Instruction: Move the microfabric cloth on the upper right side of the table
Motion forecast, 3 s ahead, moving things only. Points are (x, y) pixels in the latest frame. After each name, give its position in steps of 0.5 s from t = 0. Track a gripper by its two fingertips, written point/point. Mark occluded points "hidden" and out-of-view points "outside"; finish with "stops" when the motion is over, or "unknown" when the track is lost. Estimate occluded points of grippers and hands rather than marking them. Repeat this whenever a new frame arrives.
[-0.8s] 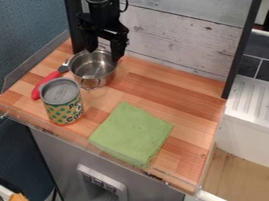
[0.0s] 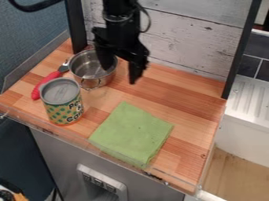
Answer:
green microfiber cloth: (132, 133) (132, 133) (132, 133) (139, 126) (151, 113) (163, 103) (174, 93)
black robot gripper: (106, 70)/(132, 83) (109, 97)/(136, 113) (112, 125)/(140, 142) (122, 129)/(150, 144) (138, 117)/(164, 130) (152, 103)/(180, 114) (166, 90)/(195, 99)

